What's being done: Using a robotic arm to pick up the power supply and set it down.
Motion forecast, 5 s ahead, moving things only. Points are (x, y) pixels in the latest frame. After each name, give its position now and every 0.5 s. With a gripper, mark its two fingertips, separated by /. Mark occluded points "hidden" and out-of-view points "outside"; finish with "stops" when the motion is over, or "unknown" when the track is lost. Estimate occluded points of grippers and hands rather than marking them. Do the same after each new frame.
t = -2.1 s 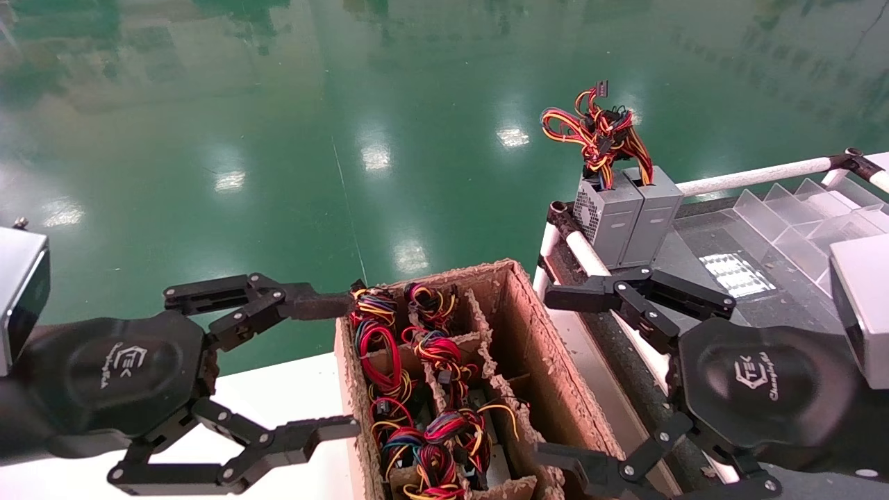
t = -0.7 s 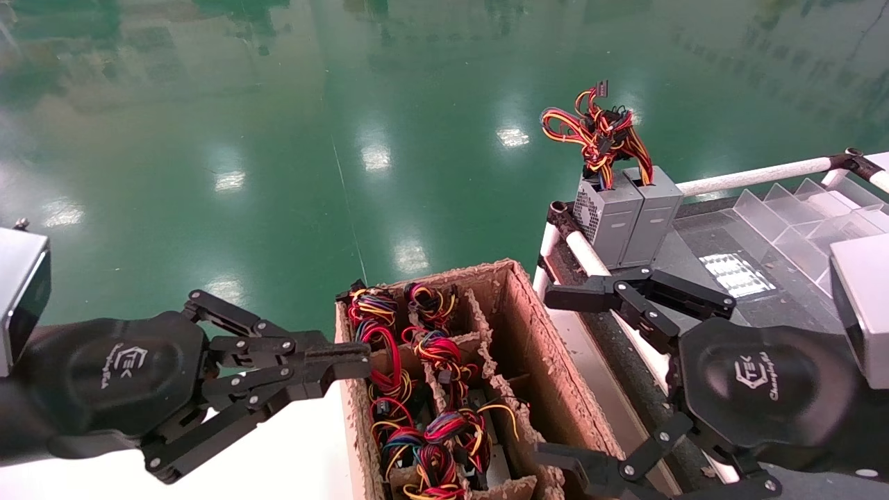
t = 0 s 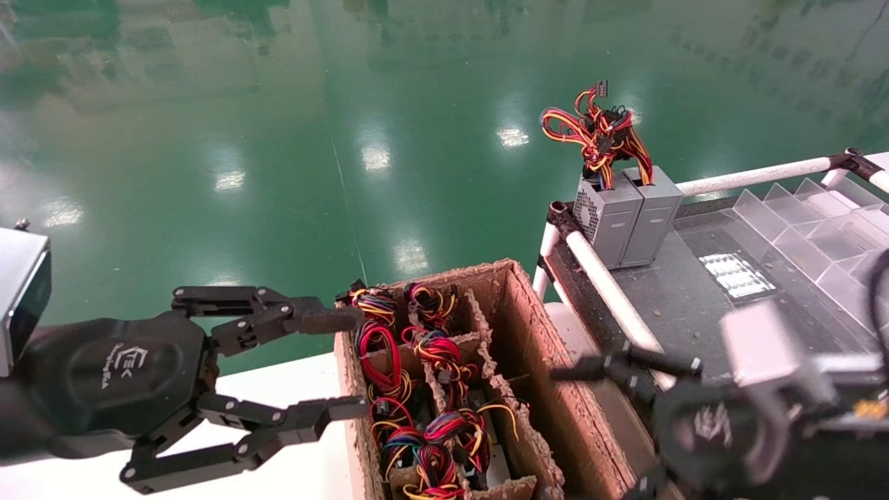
gray power supply with colored cables: hidden hidden hidden hidden hidden (489, 496) (535, 433) (622, 347) (708, 260) (732, 224) (715, 221)
robot's left gripper: (366, 391)/(366, 334) (351, 428)/(353, 307) (339, 447)/(343, 296) stops
robot's right gripper: outside/(539, 414) outside outside outside outside outside (535, 372)/(537, 360) (633, 197)/(636, 187) (743, 123)/(749, 115) (755, 120)/(761, 114) (738, 125)/(744, 120)

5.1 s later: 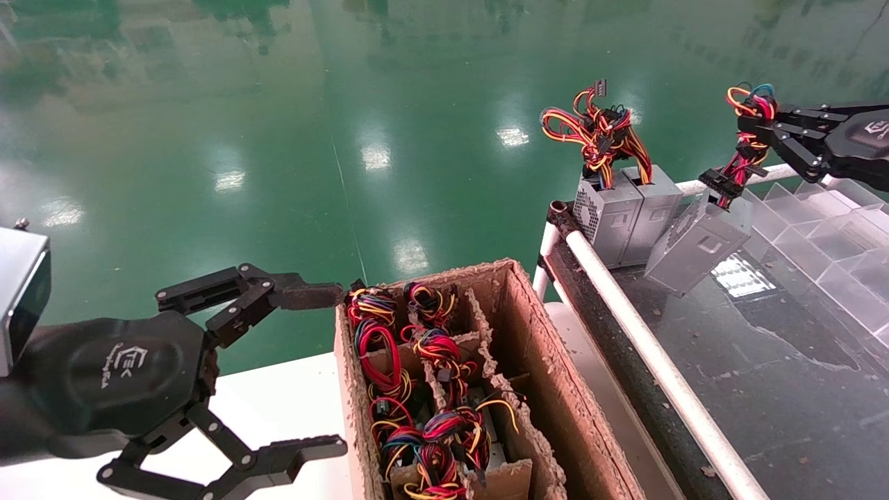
gray power supply with colored cables: (711, 221) (718, 218) (714, 195) (712, 190) (720, 203) (716, 213) (693, 207) (686, 189) stops
robot's right gripper: (739, 126)/(745, 121) (744, 123)/(750, 119) (733, 104)/(739, 100) (722, 102)/(729, 98) (745, 123)/(751, 119) (725, 131)/(731, 127) (699, 121)/(705, 117) (673, 110)/(679, 106) (662, 112)/(667, 107) (665, 114)/(676, 105) (659, 78)/(689, 64)

